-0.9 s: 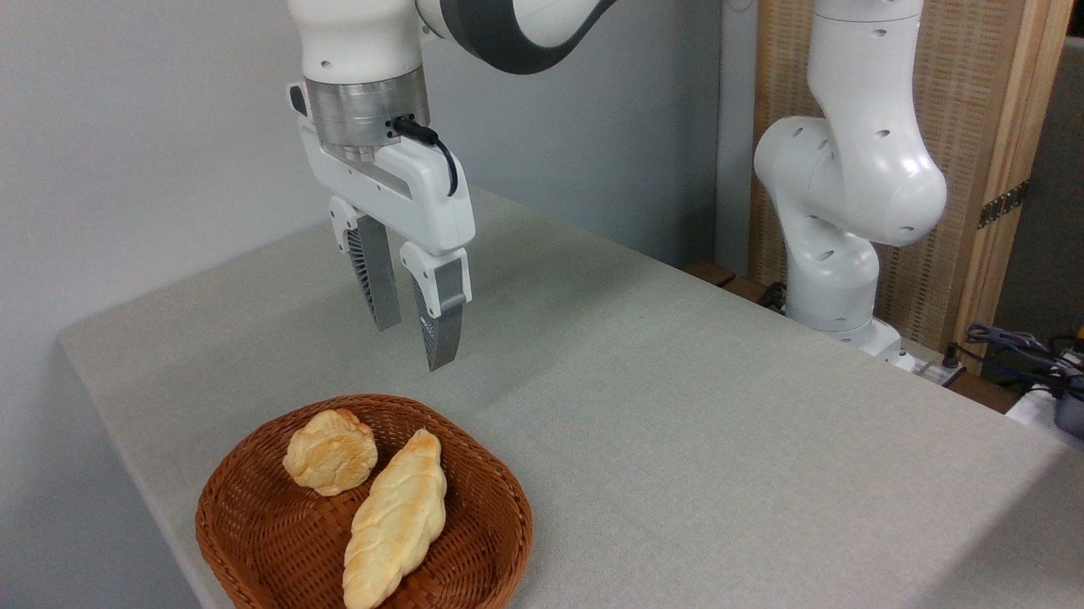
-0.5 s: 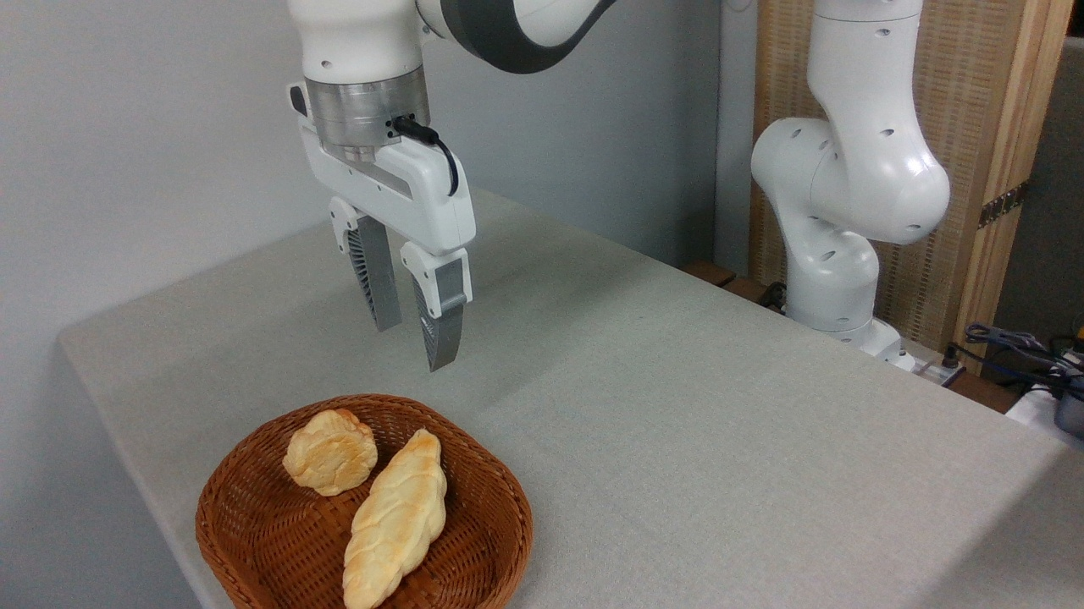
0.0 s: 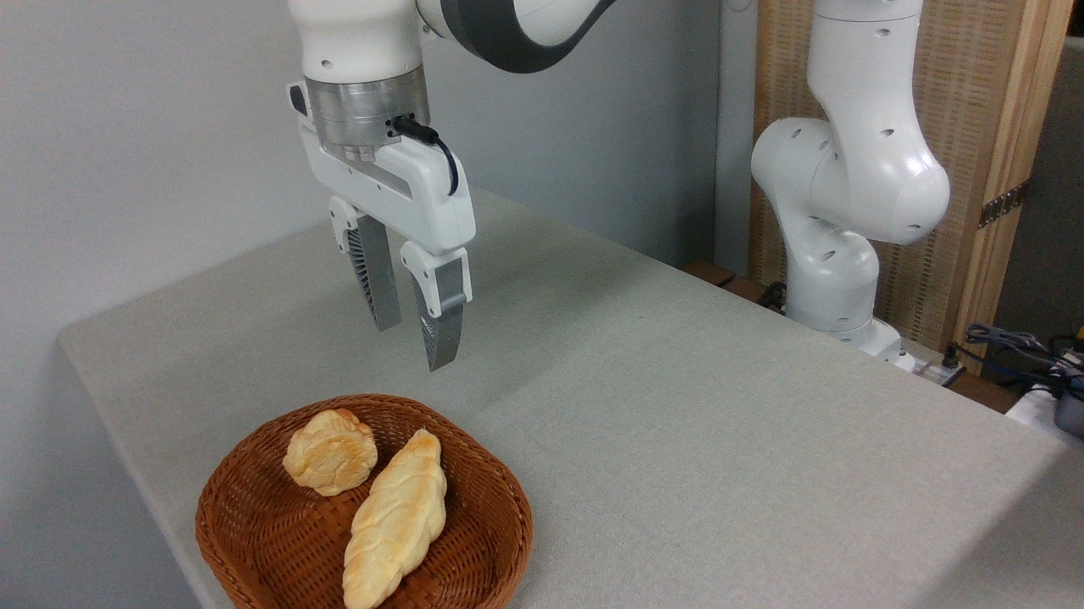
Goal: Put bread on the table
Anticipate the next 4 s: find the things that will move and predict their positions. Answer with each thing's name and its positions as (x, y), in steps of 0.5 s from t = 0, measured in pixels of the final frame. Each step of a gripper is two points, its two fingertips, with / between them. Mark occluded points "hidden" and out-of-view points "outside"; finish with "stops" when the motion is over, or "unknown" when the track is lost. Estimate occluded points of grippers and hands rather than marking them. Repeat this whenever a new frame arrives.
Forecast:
round bread roll: (330, 452) (330, 452) (330, 452) (330, 452) (329, 451) (329, 447) (335, 420) (374, 379) (451, 362)
robot gripper: (388, 326)/(442, 365) (349, 367)/(398, 409) (317, 402)/(360, 447) (315, 407)/(351, 454) (319, 412)/(346, 449) (317, 410)/(339, 441) (319, 382)/(340, 412) (356, 343)/(378, 370) (428, 335)/(451, 356)

